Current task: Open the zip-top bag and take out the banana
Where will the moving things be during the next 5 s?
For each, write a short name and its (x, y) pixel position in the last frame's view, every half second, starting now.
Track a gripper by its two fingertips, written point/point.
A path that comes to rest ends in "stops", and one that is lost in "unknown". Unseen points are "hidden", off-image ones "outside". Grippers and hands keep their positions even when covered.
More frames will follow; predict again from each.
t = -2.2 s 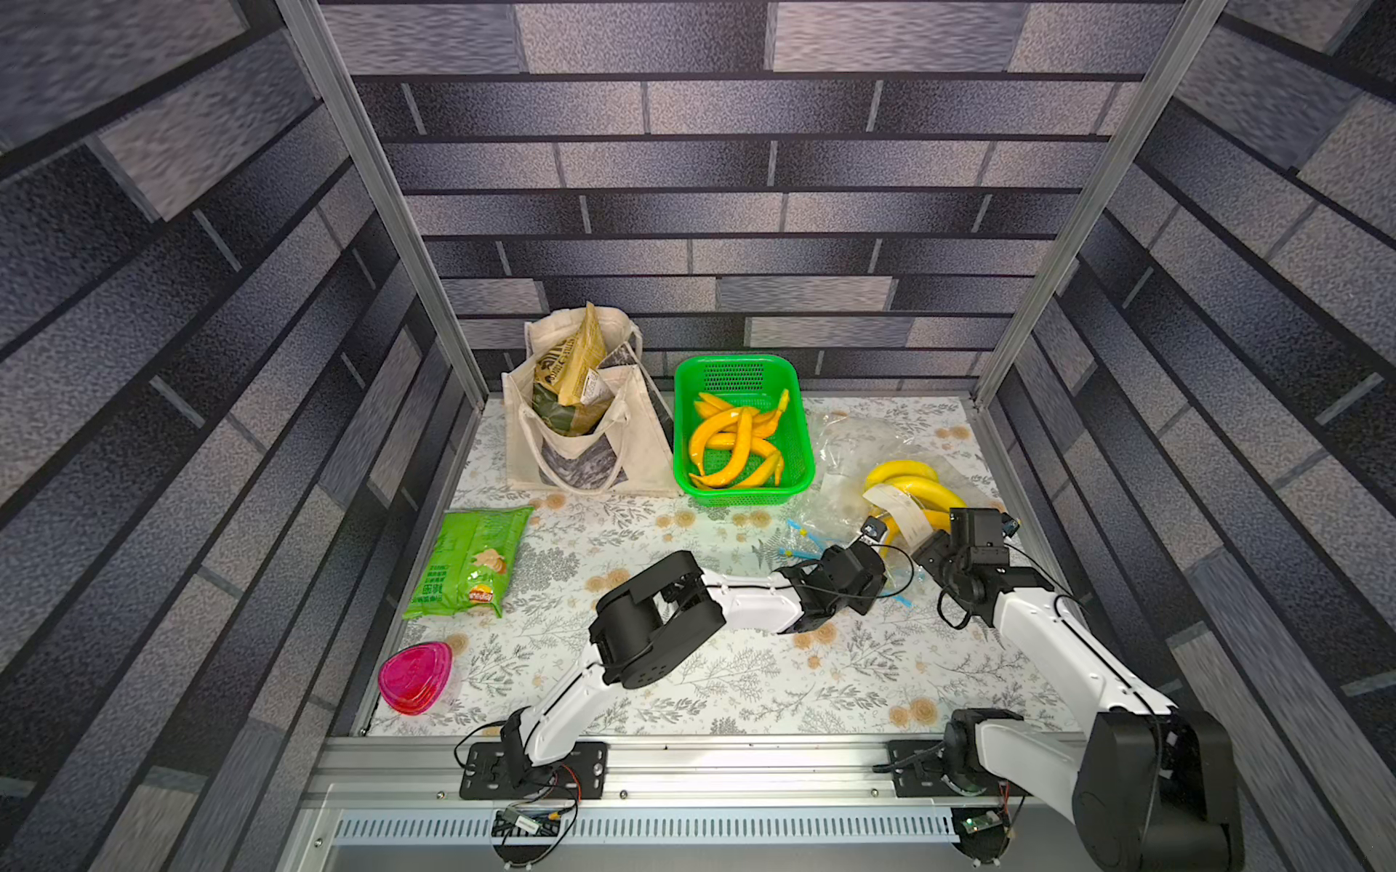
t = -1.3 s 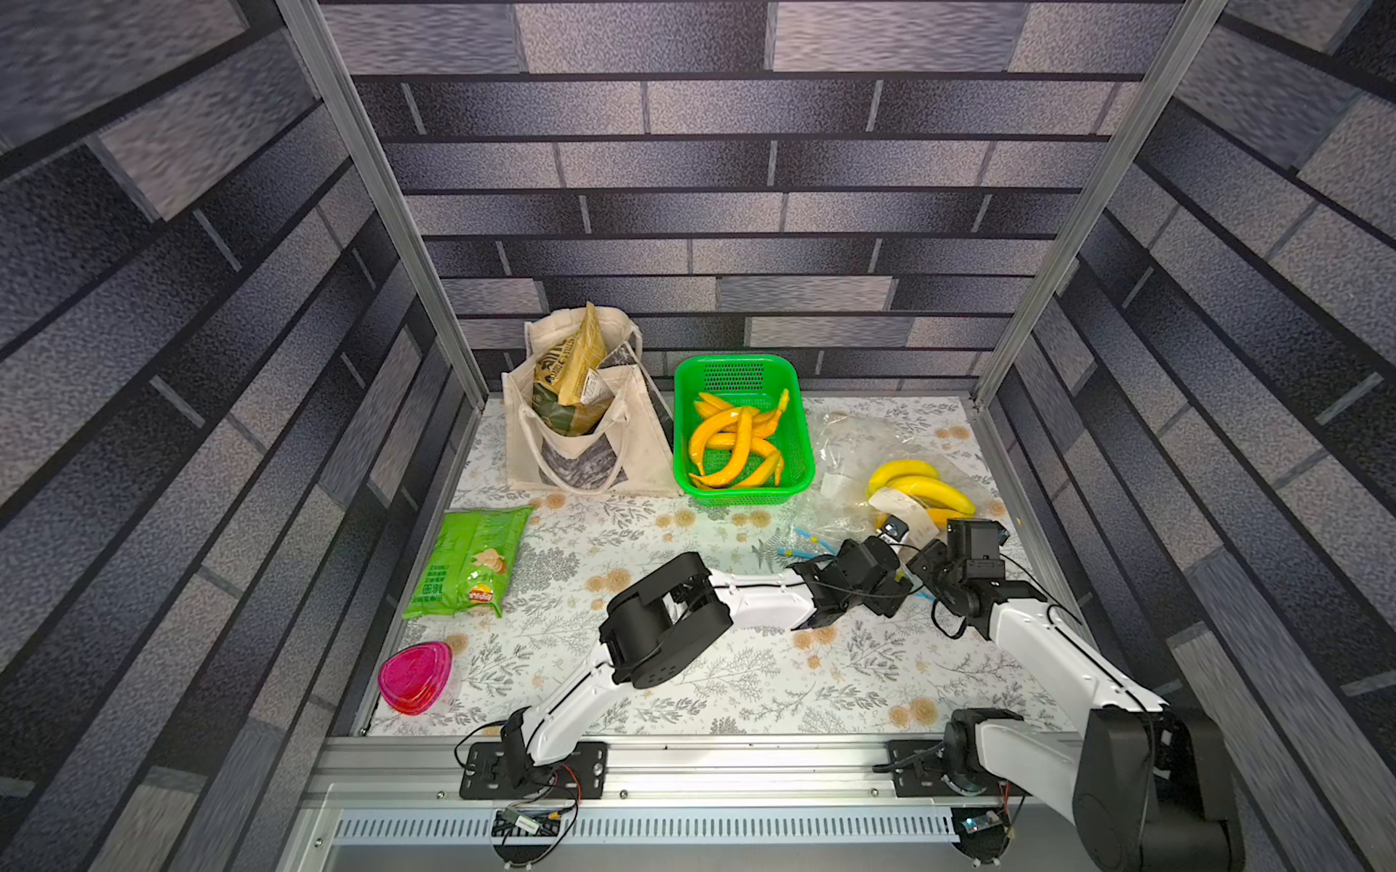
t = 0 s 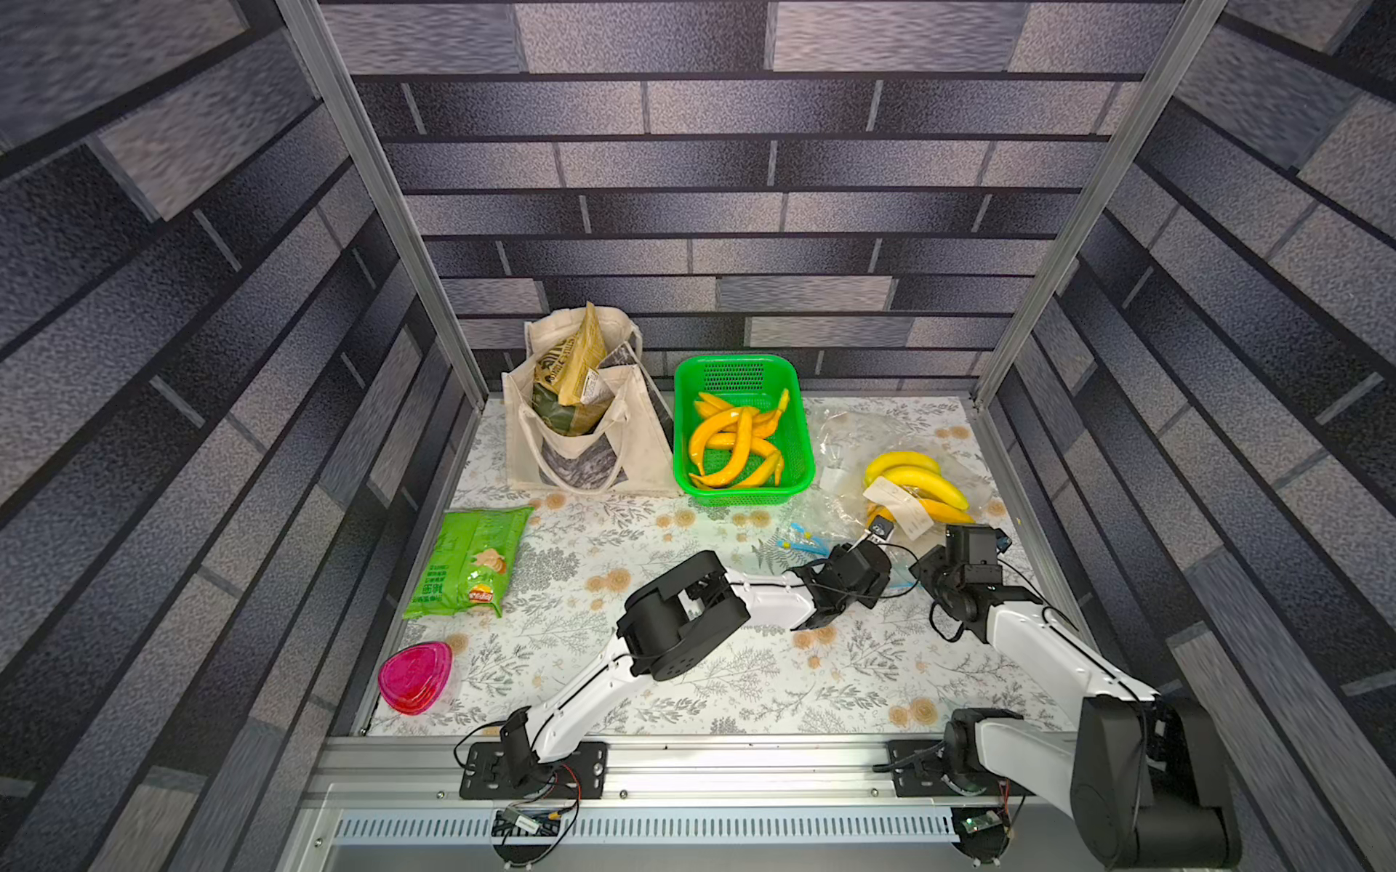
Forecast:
orange-yellow banana bunch: (916, 512) (901, 519) (864, 523) (850, 553) (850, 571) (853, 573) (829, 577) (779, 569) (751, 535) (767, 451) (765, 404)
bright yellow banana bunch: (914, 477) (910, 486) (905, 493) (894, 498) stops
clear zip-top bag with blue seal: (881, 517) (872, 521) (864, 530) (855, 545) (851, 551) (851, 545) stops
left gripper: (877, 532)/(890, 543) (848, 530)/(857, 536) (809, 532)/(818, 538) (791, 553)/(800, 559) (791, 572)/(799, 578) (796, 579)/(805, 586) (769, 583)/(778, 590) (718, 569)/(726, 576) (688, 534)/(697, 539) (703, 449)/(712, 453) (716, 406)/(729, 412)
right gripper: (907, 569)/(914, 562) (905, 565)/(912, 558) (916, 545)/(923, 538) (902, 540)/(909, 534) (870, 529)/(877, 522) (823, 519)/(830, 513) (830, 507)/(837, 501) (844, 506)/(851, 499) (851, 514)/(859, 504) (867, 536)/(877, 522) (883, 557)/(893, 541)

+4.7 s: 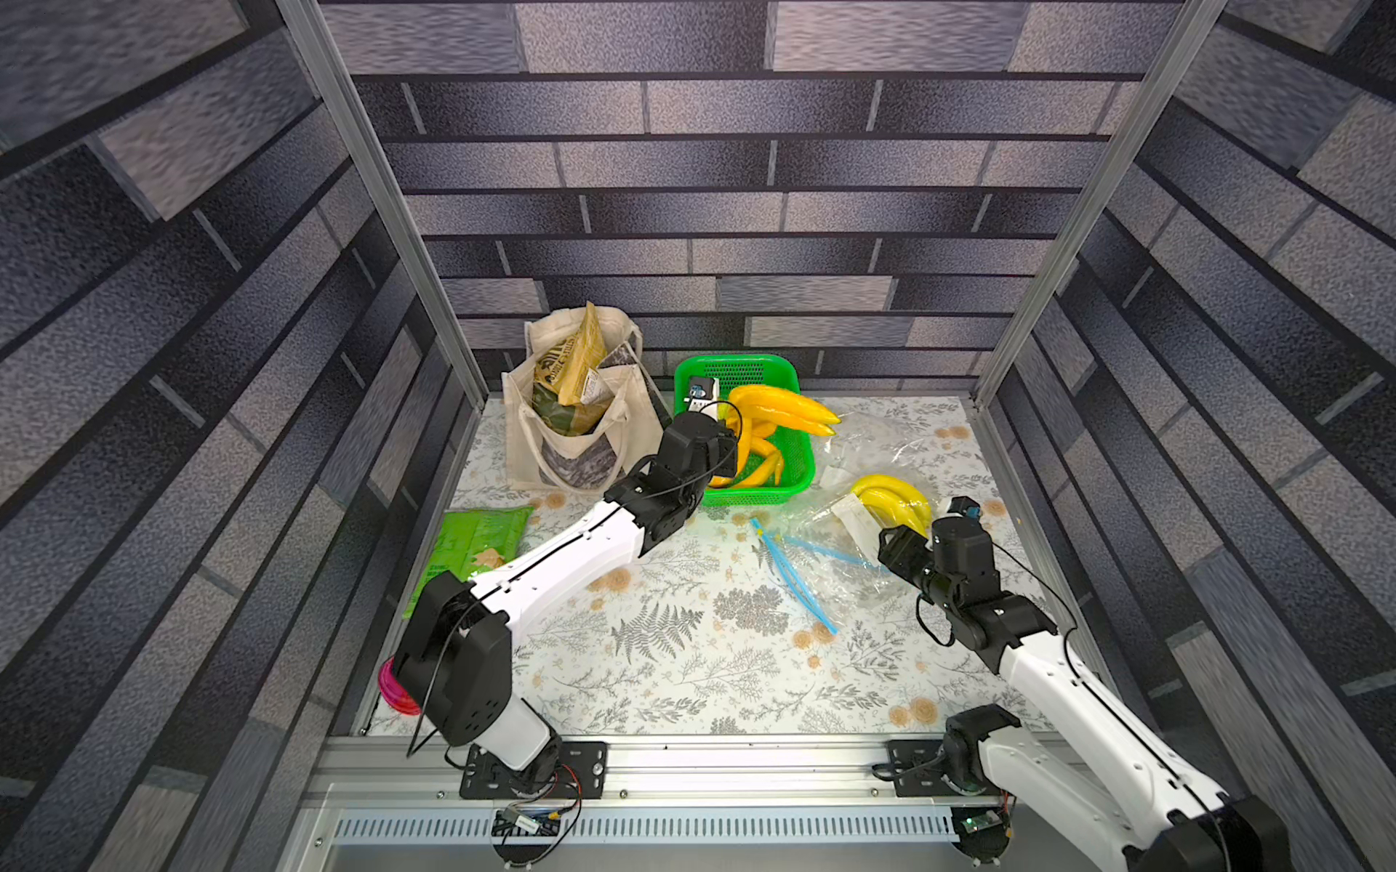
orange-yellow banana bunch: (783, 408) (753, 401) (732, 397) stops
bright yellow banana bunch: (892, 504) (891, 505) (891, 506) (892, 508) (887, 512) (881, 516) (866, 533) (844, 561) stops
left gripper: (720, 403)/(729, 408) (713, 409)/(730, 414) (714, 427)/(736, 434) (729, 464)/(753, 471) (734, 494)/(754, 502) (741, 528)/(755, 536) (749, 555)/(758, 562) (754, 559)/(763, 566) (766, 576)/(774, 582) (746, 573)/(760, 581) (726, 570)/(747, 580)
right gripper: (875, 547)/(886, 532) (888, 563)/(899, 546) (899, 545)/(910, 528) (901, 469)/(912, 451) (894, 471)/(903, 459) (887, 471)/(894, 463) (878, 465)/(885, 459) (877, 468)/(885, 459) (890, 484)/(901, 469) (858, 532)/(867, 518) (827, 579)/(833, 568)

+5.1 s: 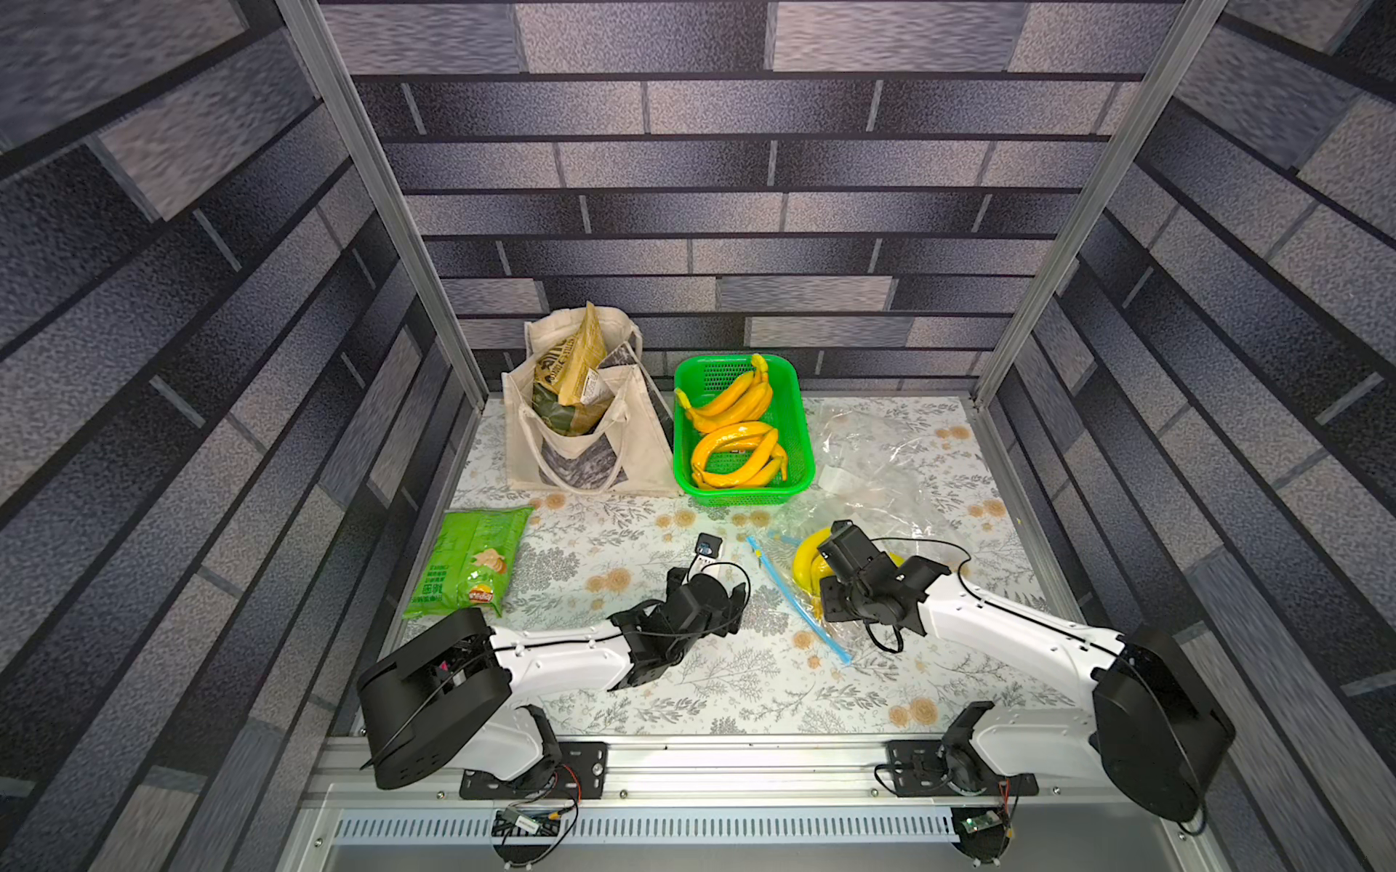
bright yellow banana bunch: (840, 560) (839, 557) (837, 555) (835, 554) (837, 552) (833, 556) (823, 566) (810, 569) (799, 575) (769, 563) (734, 510)
left gripper: (722, 569)/(744, 580) (746, 575)/(766, 586) (769, 579)/(788, 590) (792, 584)/(809, 595) (792, 569)/(811, 579) (783, 567)/(797, 576) (773, 569)/(782, 576) (760, 571)/(769, 578) (749, 577)/(758, 584) (721, 576)/(730, 583) (686, 537)/(696, 542)
right gripper: (820, 589)/(827, 578) (819, 587)/(826, 579) (821, 586)/(827, 577) (822, 584)/(829, 576) (822, 583)/(829, 574) (831, 572)/(840, 561) (886, 545)/(895, 532) (892, 539)/(899, 530) (904, 532)/(911, 526) (920, 534)/(927, 527) (917, 543)/(924, 537)

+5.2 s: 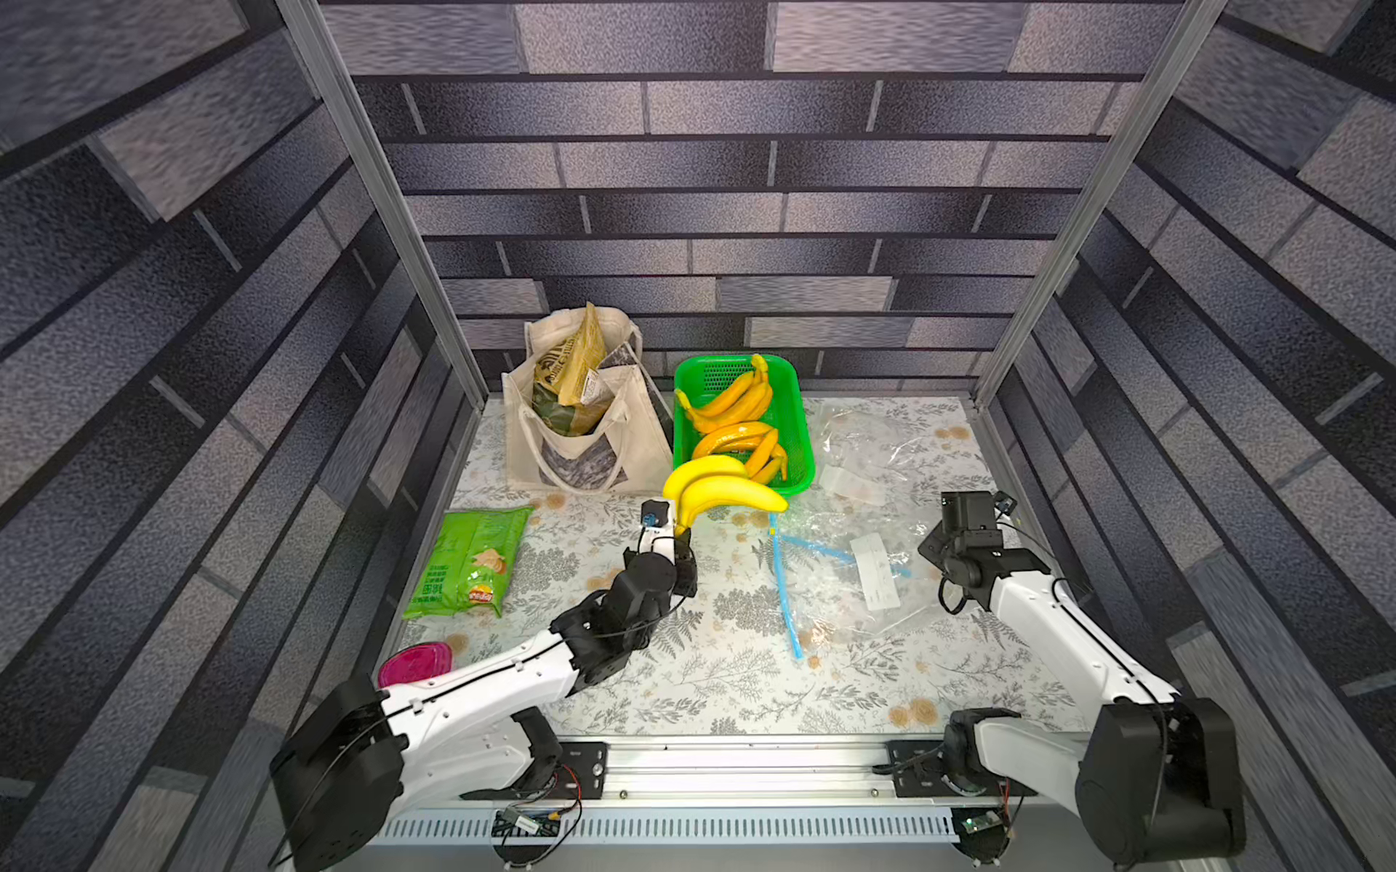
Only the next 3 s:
bright yellow banana bunch: (720, 488) (763, 425) (757, 435) (747, 456) stops
clear zip-top bag with blue seal: (855, 576) (827, 573) stops
left gripper: (672, 521)/(683, 525) (715, 436)/(726, 440) (716, 432)/(729, 436) (683, 448)/(711, 455) (585, 469)/(609, 478) (541, 500)/(565, 508) (558, 512)/(582, 519)
right gripper: (916, 547)/(923, 541) (892, 556)/(899, 547) (897, 548)/(906, 535) (904, 539)/(916, 521) (915, 524)/(931, 502) (905, 529)/(923, 508) (888, 536)/(905, 519)

